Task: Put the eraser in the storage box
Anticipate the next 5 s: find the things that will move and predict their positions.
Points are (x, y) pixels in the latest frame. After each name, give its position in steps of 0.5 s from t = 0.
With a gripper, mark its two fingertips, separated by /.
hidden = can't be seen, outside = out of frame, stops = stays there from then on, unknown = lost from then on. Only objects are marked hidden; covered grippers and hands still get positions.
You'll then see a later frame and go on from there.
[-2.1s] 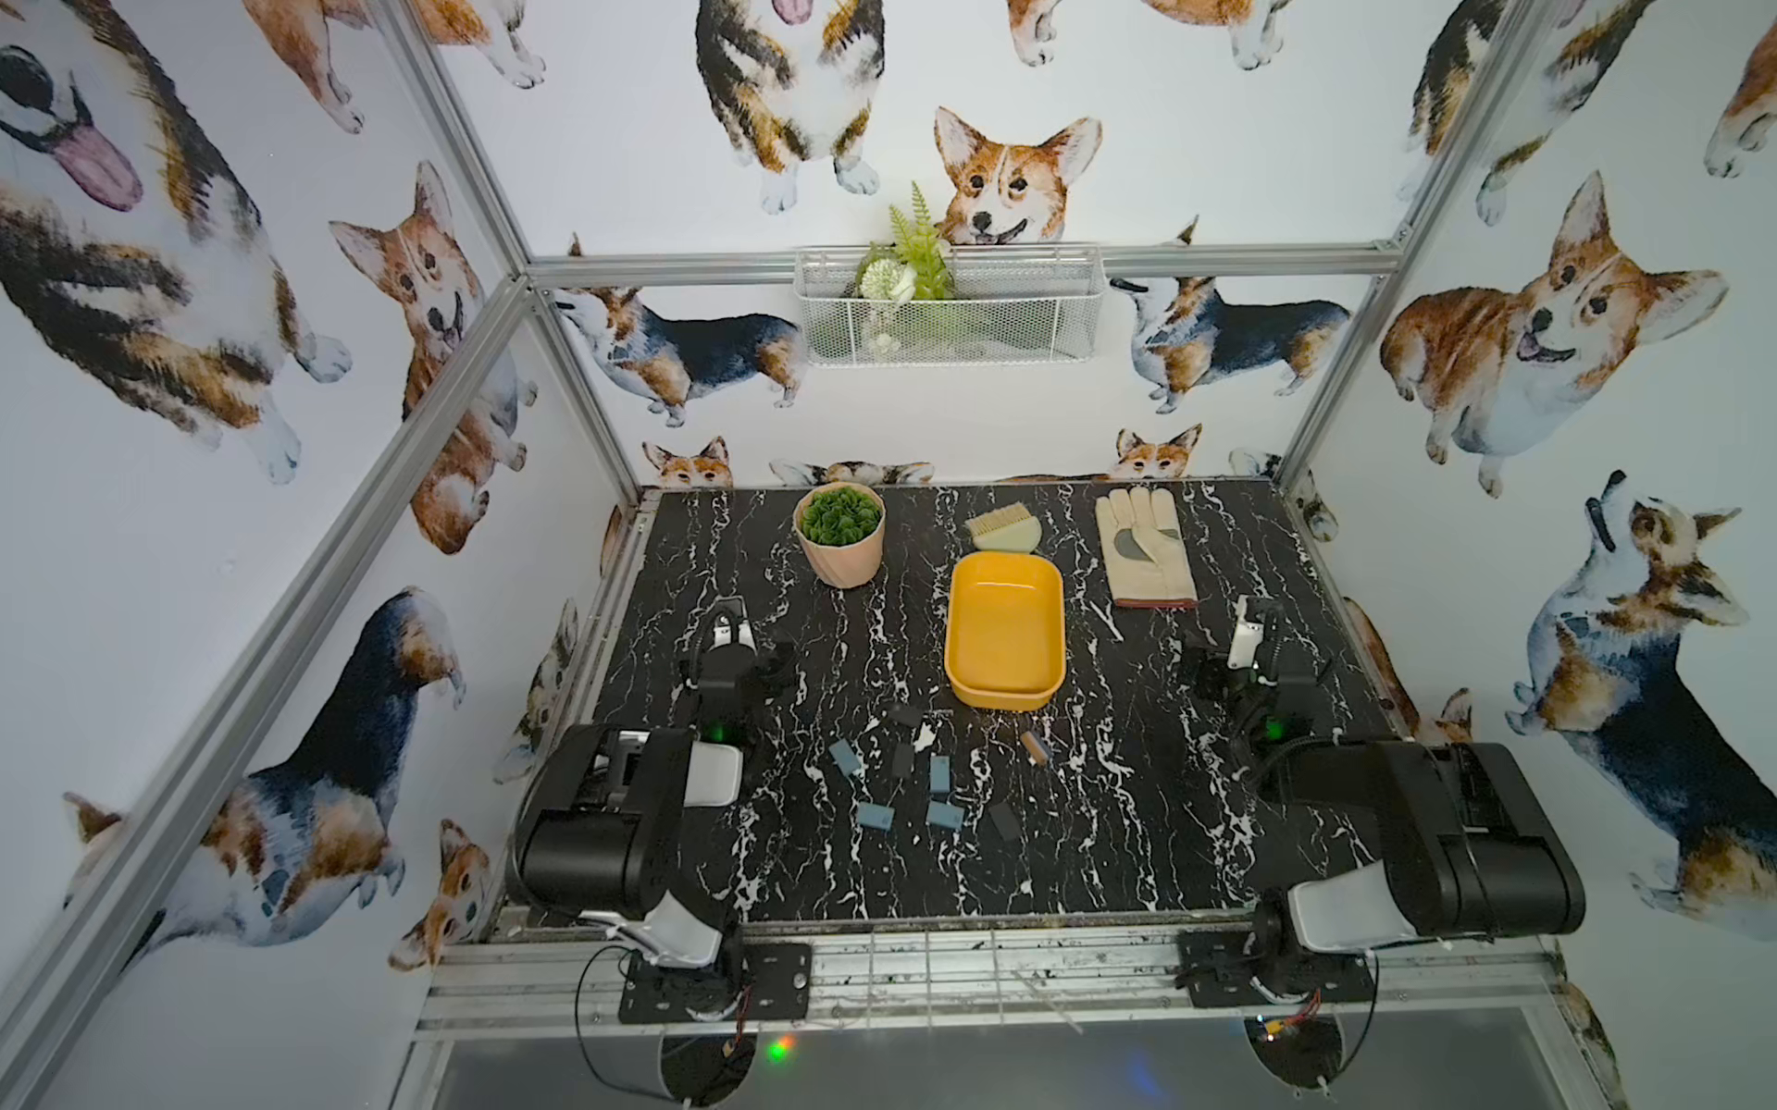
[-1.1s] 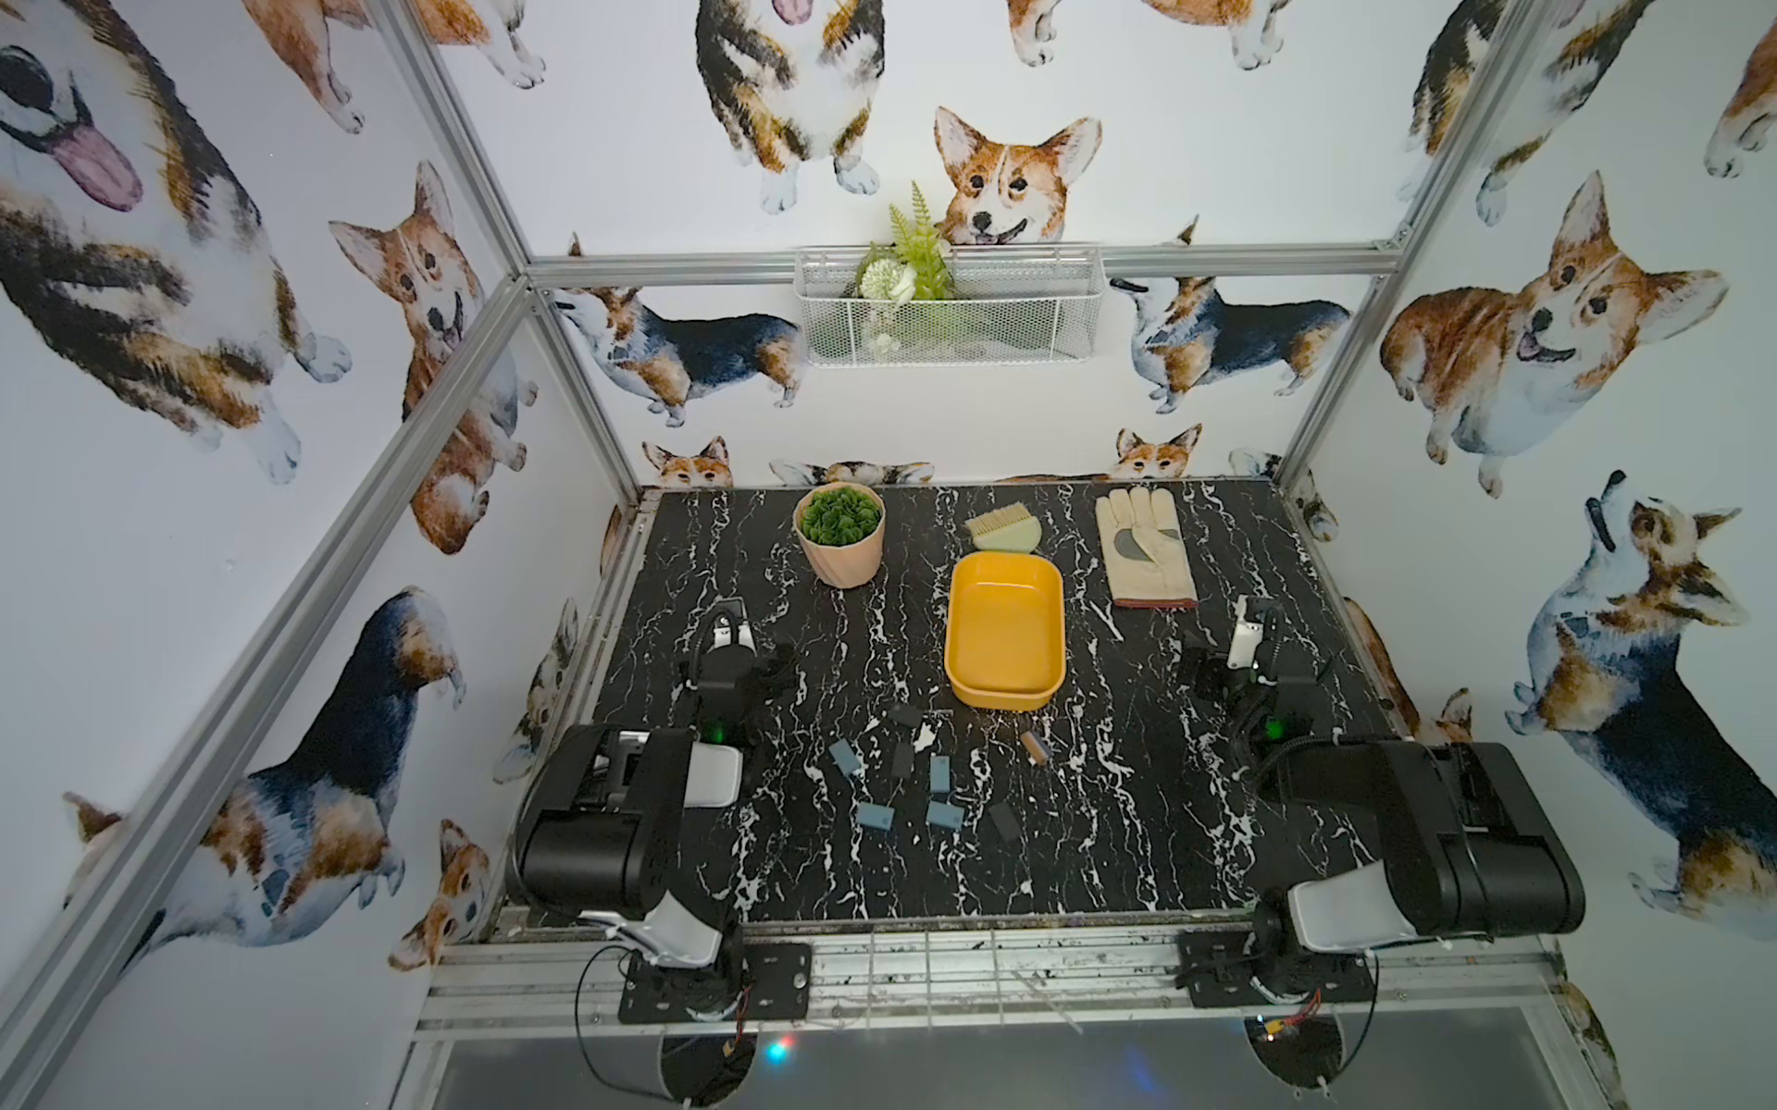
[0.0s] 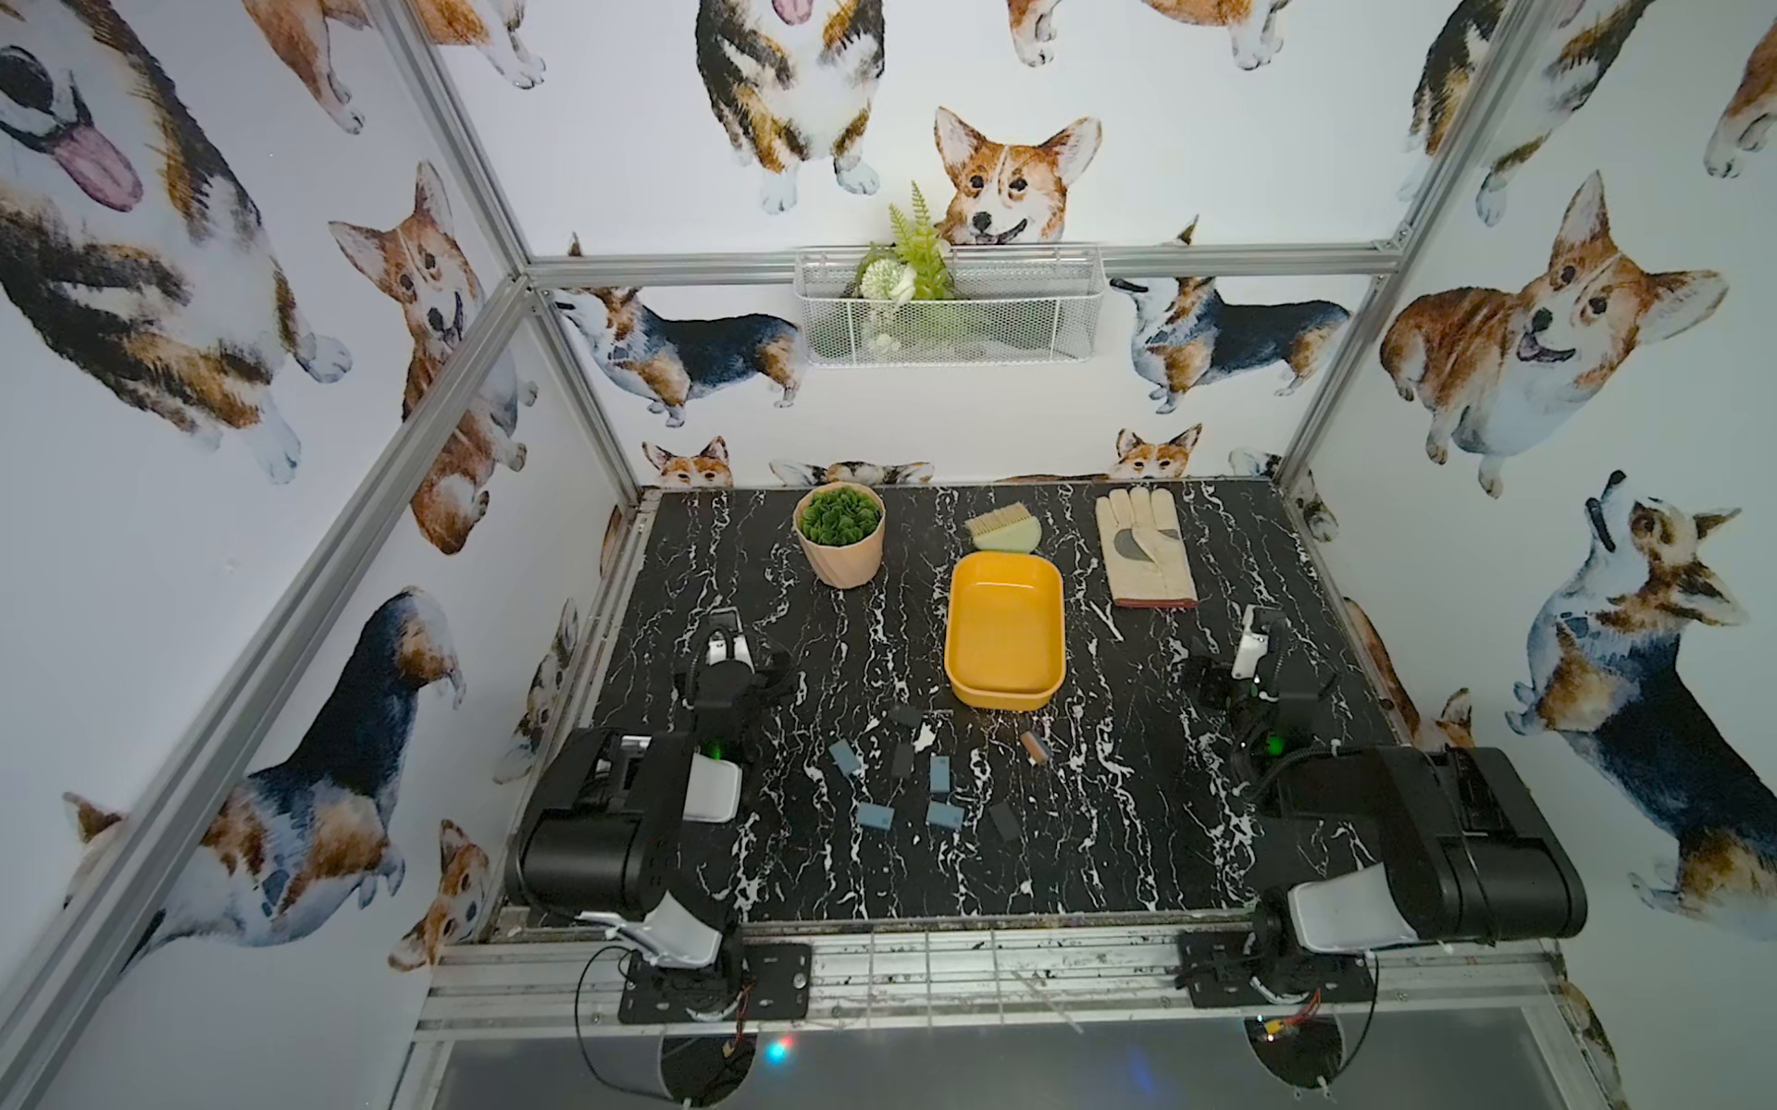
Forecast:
robot's left gripper: (701, 650)/(769, 640) (704, 644)/(771, 635) (702, 650)/(770, 640) (701, 643)/(769, 633) (658, 516)/(733, 488) (760, 680)/(834, 659) (784, 778)/(849, 753) (809, 775)/(870, 753) (818, 778)/(869, 757) (837, 771)/(867, 758) (834, 766)/(854, 757)
robot's right gripper: (1194, 641)/(1261, 650) (1194, 633)/(1260, 642) (1194, 640)/(1261, 649) (1199, 630)/(1266, 641) (1184, 544)/(1254, 561) (1162, 605)/(1225, 627) (1152, 665)/(1212, 688) stops

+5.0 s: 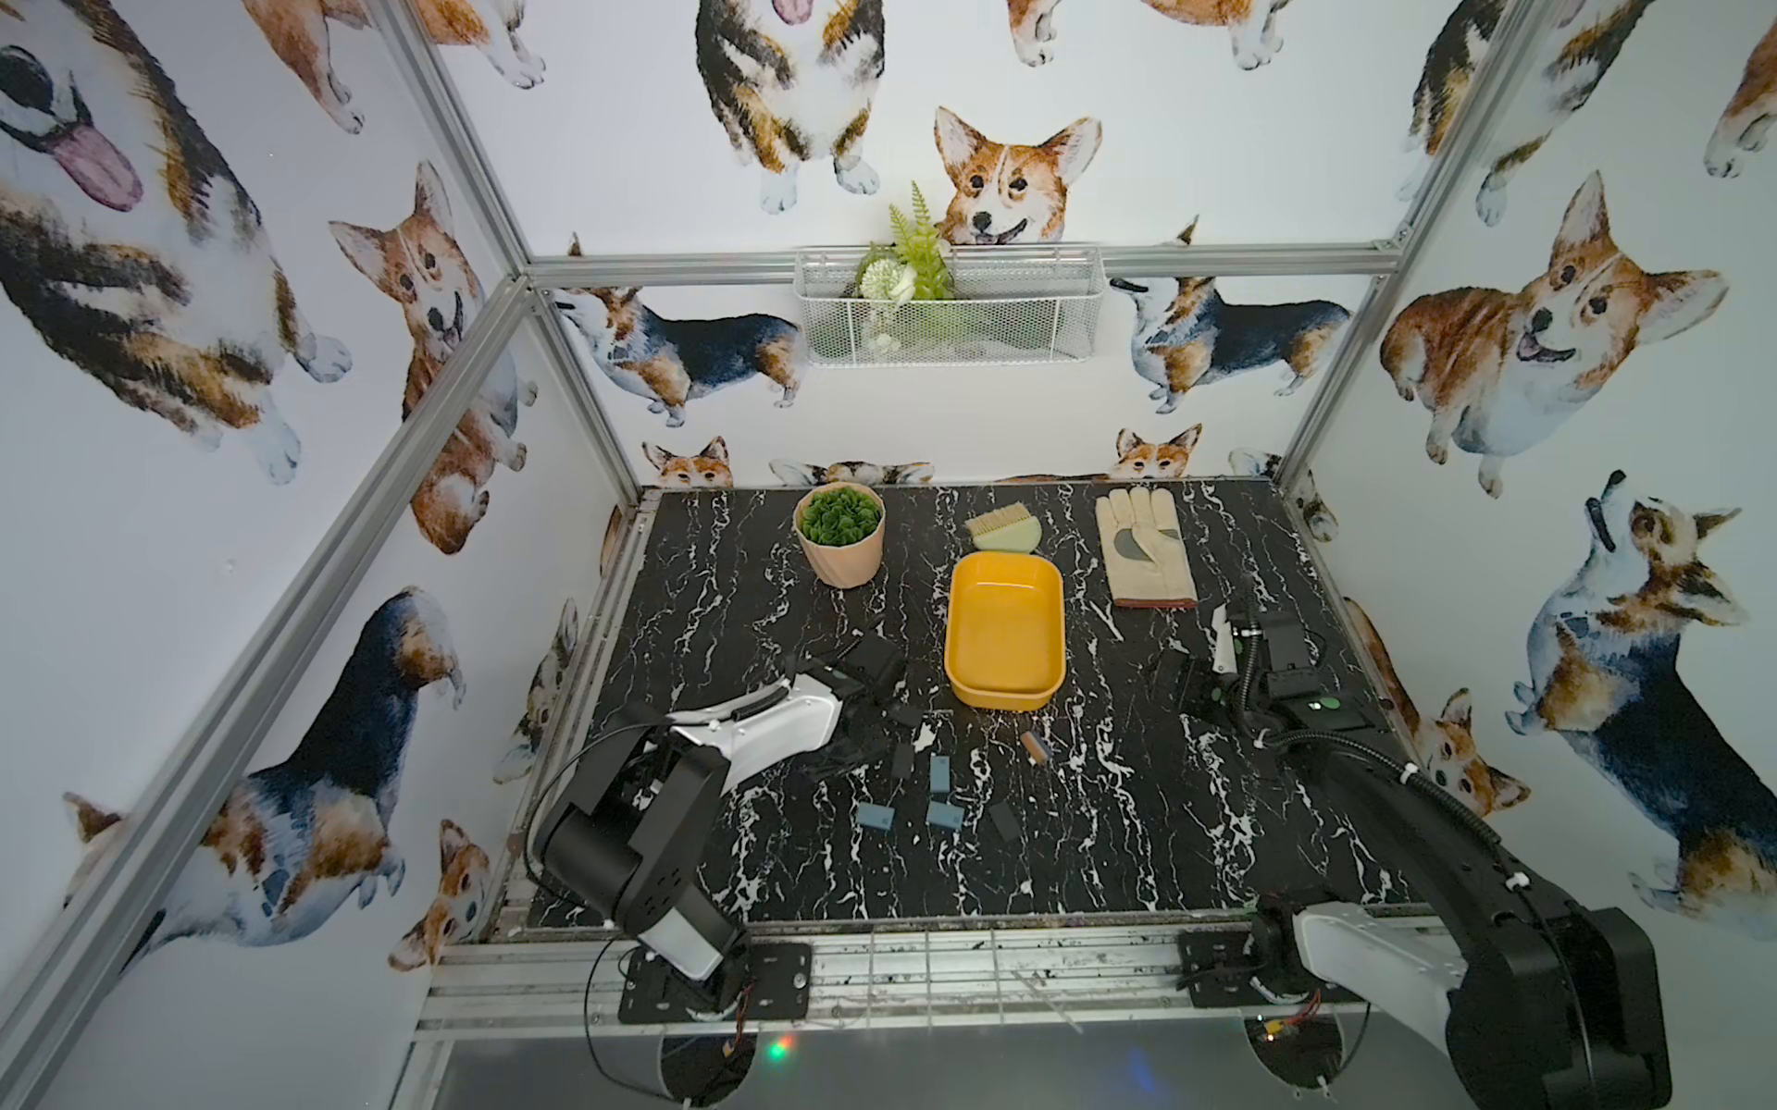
robot's left gripper: (835, 765)/(854, 756) (837, 764)/(851, 758) (842, 698)/(857, 693) (899, 652)/(914, 651) (970, 613)/(985, 614) (984, 636)/(998, 639) (979, 658)/(993, 661) (978, 668)/(992, 670) (978, 669)/(991, 671) (968, 666)/(999, 670) (987, 627)/(1025, 632)
robot's right gripper: (1148, 670)/(1208, 692) (1146, 668)/(1207, 690) (1152, 664)/(1214, 686) (1172, 660)/(1235, 686) (1183, 666)/(1247, 694) (1180, 674)/(1243, 703) stops

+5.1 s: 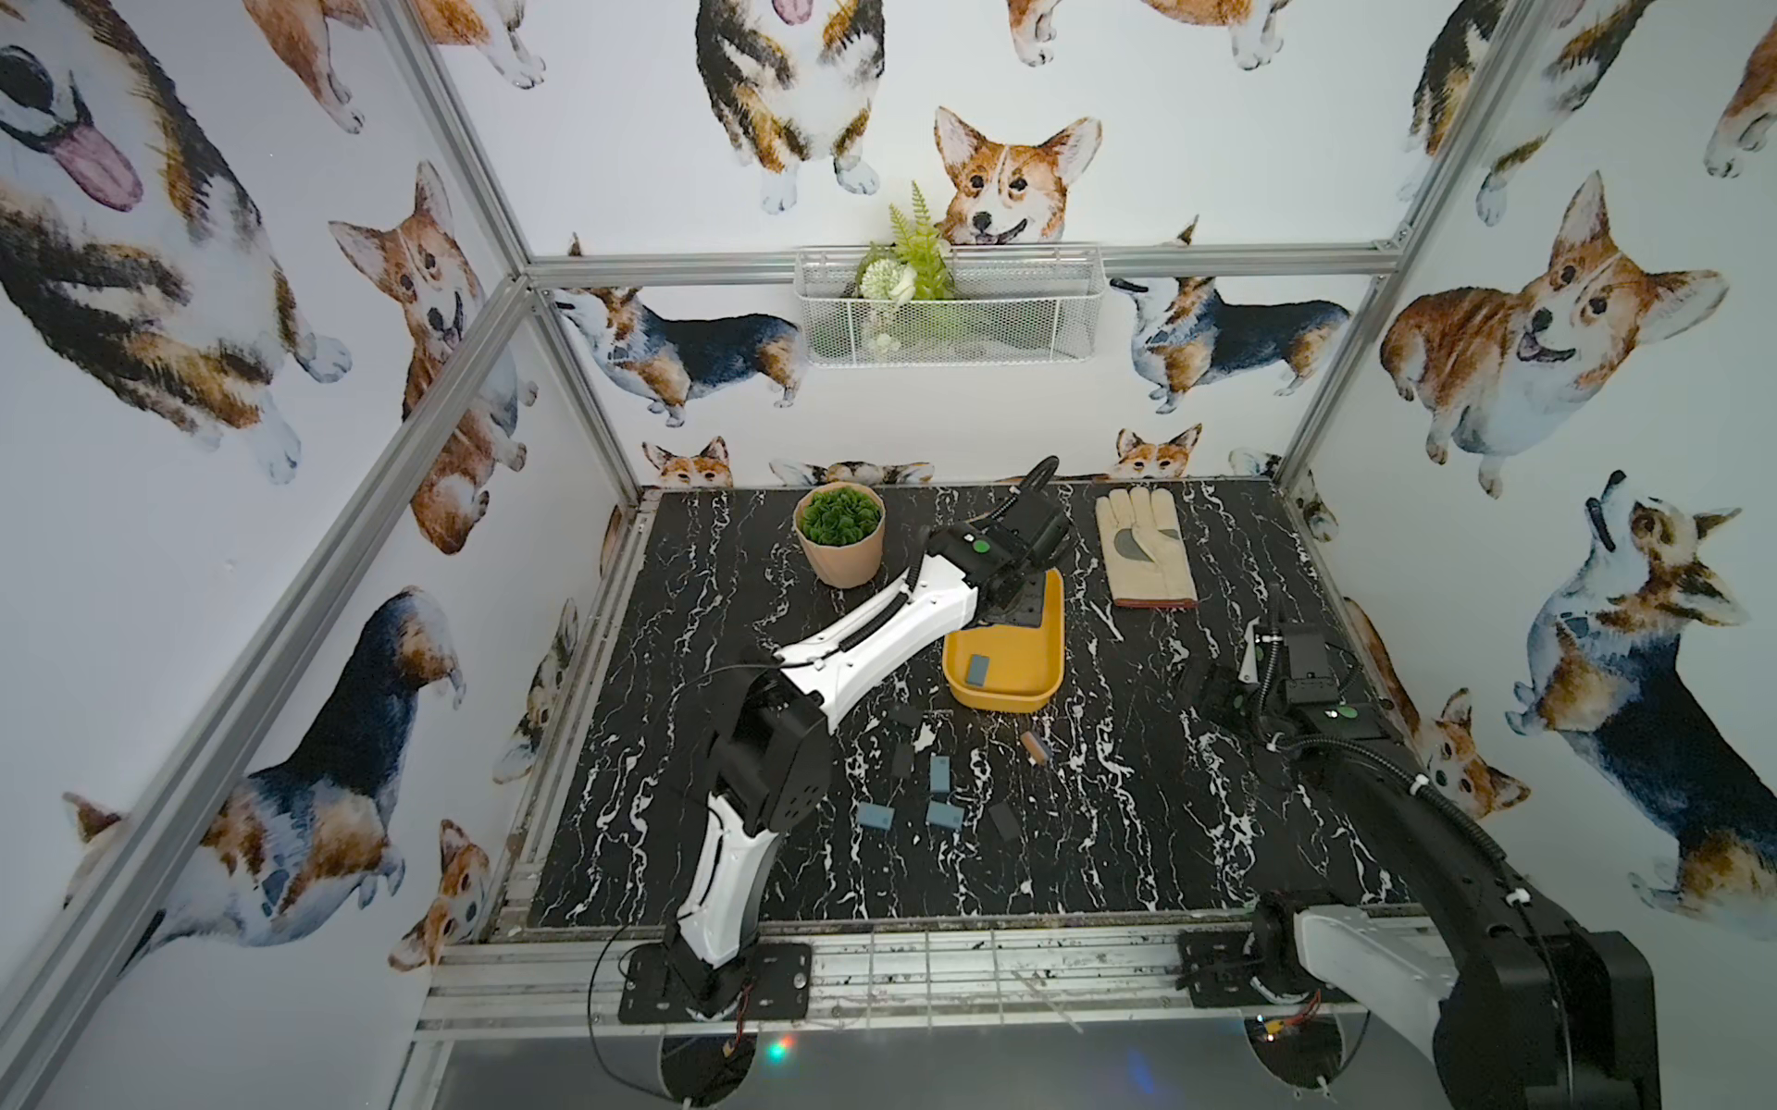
robot's left gripper: (987, 600)/(1027, 604) (872, 668)/(921, 660) (877, 747)/(918, 727) (894, 734)/(927, 710) stops
robot's right gripper: (1178, 677)/(1239, 707) (1162, 679)/(1222, 706) (1146, 680)/(1207, 703) stops

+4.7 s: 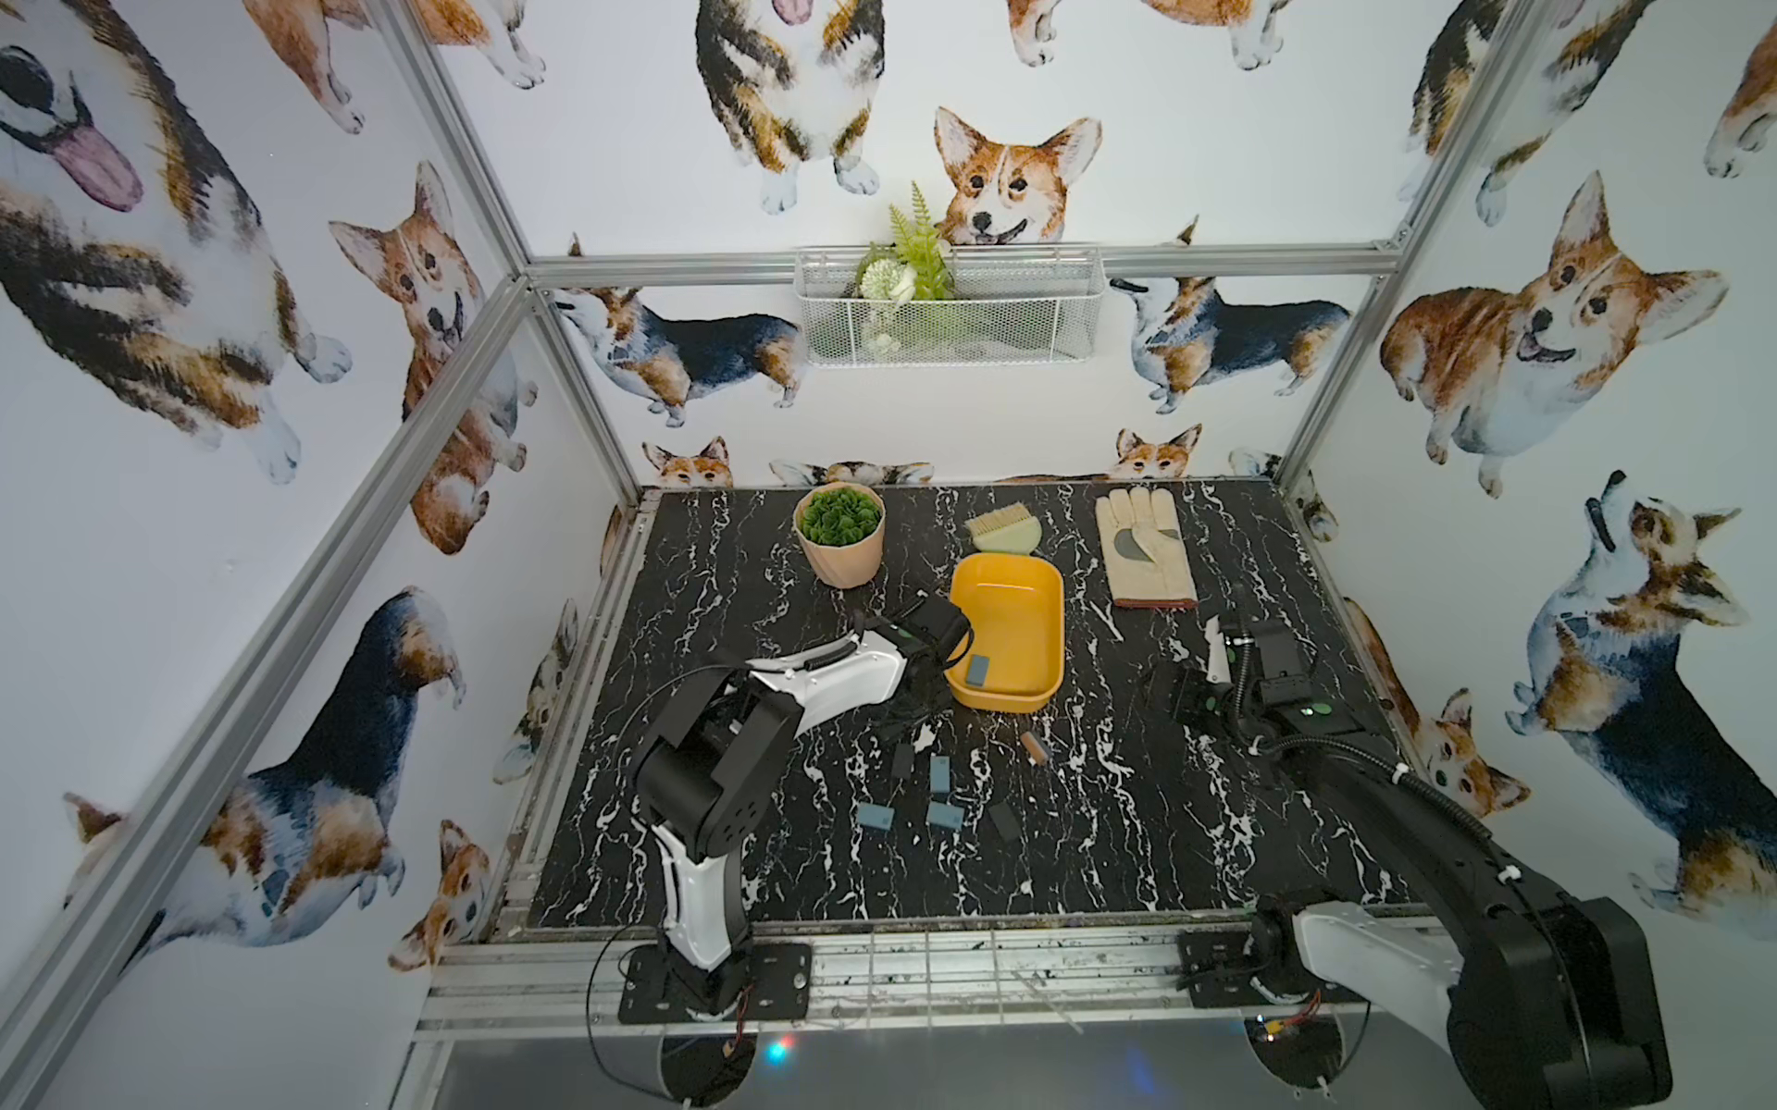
robot's left gripper: (899, 726)/(927, 707) (900, 724)/(911, 717) (885, 690)/(897, 683) (967, 629)/(982, 627) (1026, 652)/(1040, 653) (1021, 671)/(1034, 672) (1014, 677)/(1034, 677) (1018, 640)/(1059, 640) (939, 539)/(1015, 533) (748, 542)/(822, 513) (733, 558)/(803, 526)
robot's right gripper: (1141, 682)/(1200, 704) (1140, 683)/(1199, 706) (1140, 684)/(1199, 706) (1175, 679)/(1236, 709) (1179, 689)/(1240, 721) (1177, 693)/(1238, 726) (1177, 695)/(1238, 727) (1142, 692)/(1203, 714) (1048, 744)/(1106, 728) (1026, 762)/(1073, 742) (1021, 761)/(1061, 743)

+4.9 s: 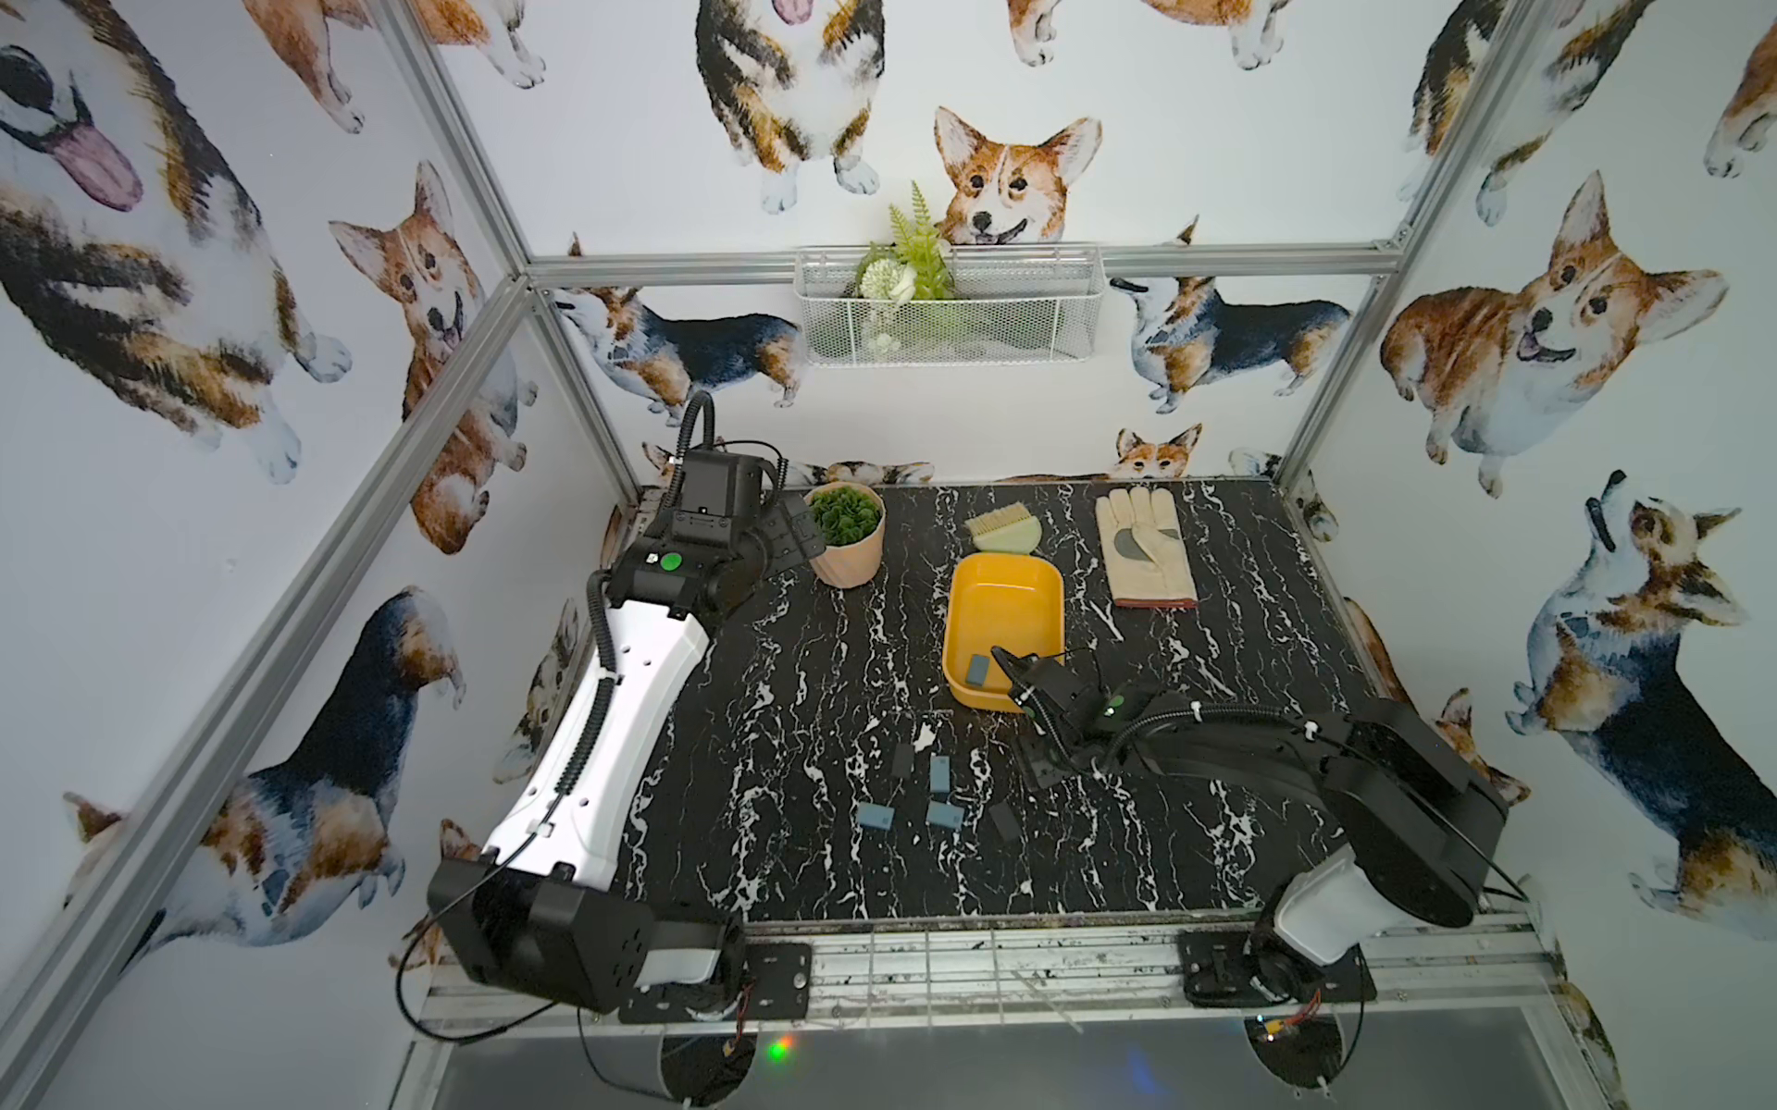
robot's left gripper: (735, 556)/(806, 524) (728, 565)/(797, 531) (727, 569)/(795, 535) (725, 571)/(792, 537) (724, 564)/(791, 529) (758, 513)/(820, 483) (777, 480)/(835, 450) (774, 485)/(830, 454) stops
robot's right gripper: (1021, 761)/(1064, 742) (1022, 760)/(1054, 746) (1017, 755)/(1044, 744) (1021, 750)/(1033, 745) (1012, 700)/(1025, 695) (985, 655)/(997, 650) (979, 639)/(992, 636) (976, 632)/(987, 630) (972, 637)/(984, 635) (961, 632)/(983, 627) (962, 609)/(1004, 599)

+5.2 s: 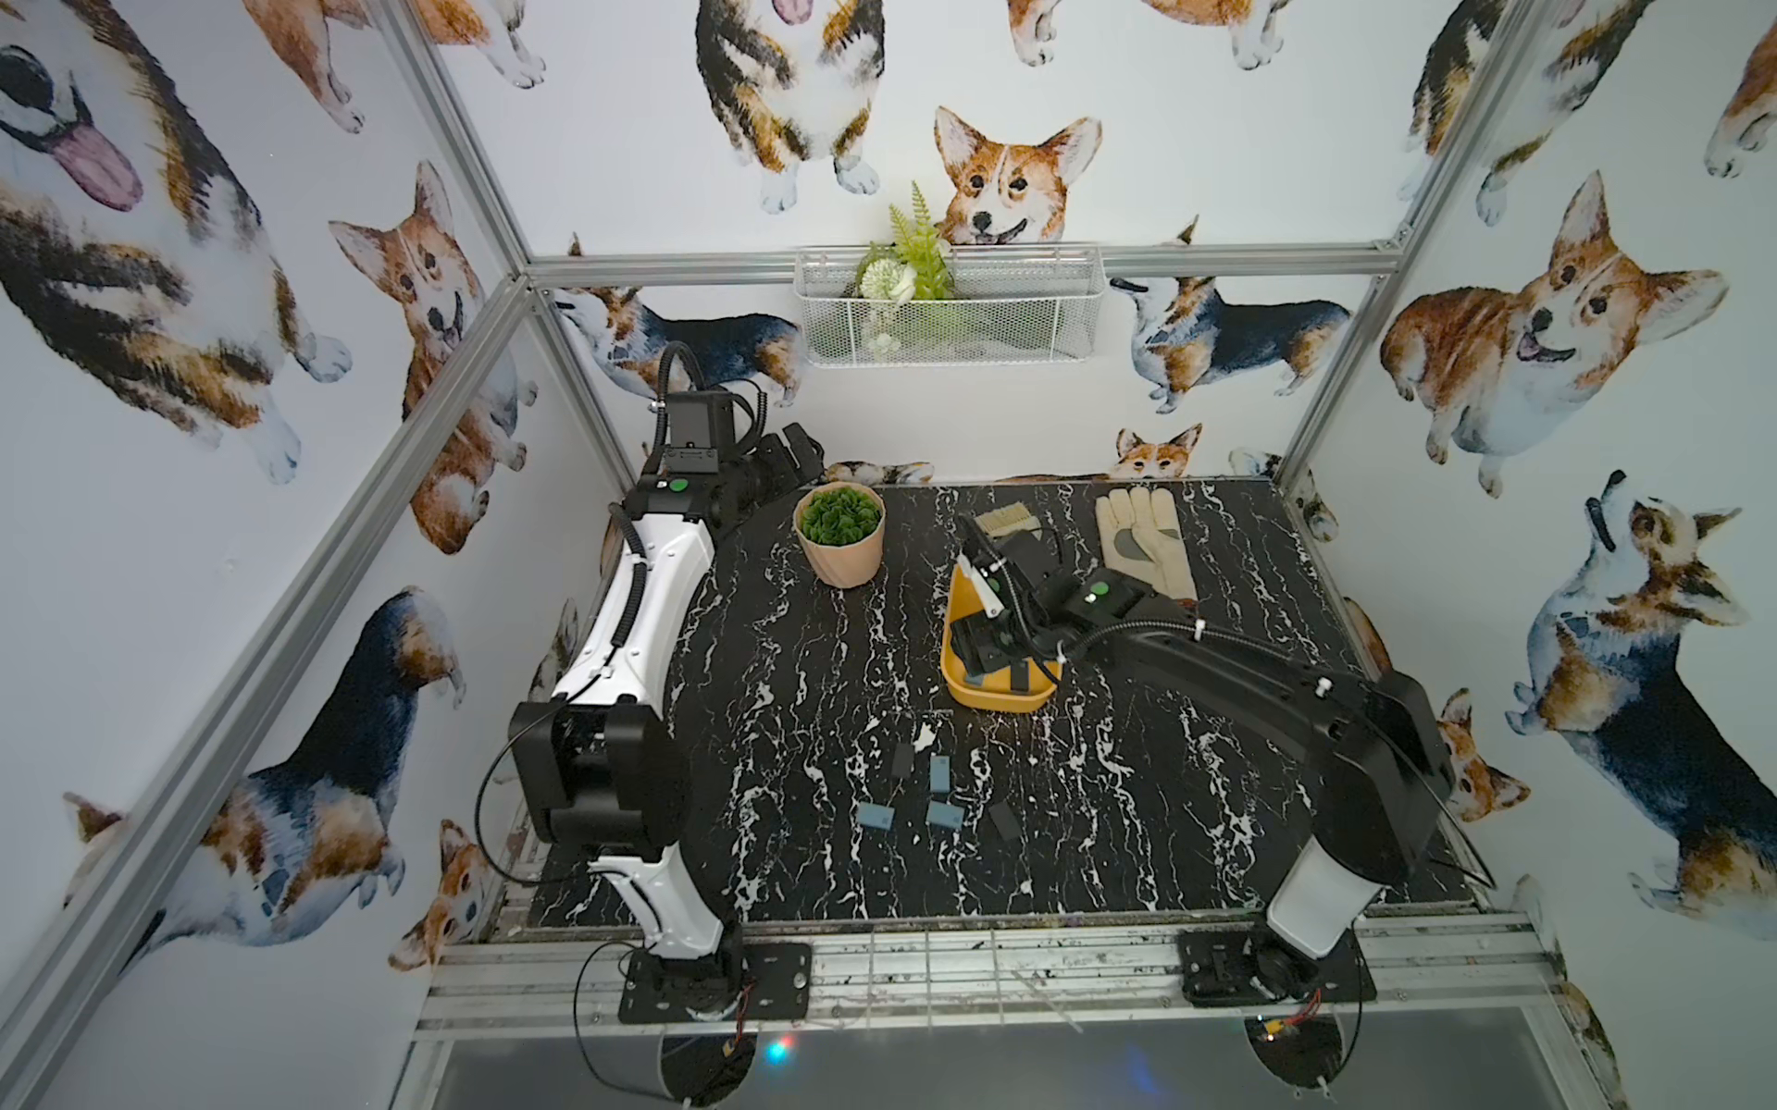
robot's left gripper: (765, 482)/(820, 450) (765, 532)/(820, 501) (764, 539)/(819, 509) (763, 540)/(818, 509) (758, 539)/(814, 508) (756, 539)/(811, 508) (753, 531)/(809, 500) stops
robot's right gripper: (959, 645)/(1004, 628) (986, 801)/(1031, 774) (987, 832)/(1026, 806) (989, 840)/(1018, 820) (989, 838)/(1009, 824) (995, 824)/(1008, 816) (996, 716)/(1012, 710) (992, 653)/(1006, 649) (993, 632)/(1006, 628) stops

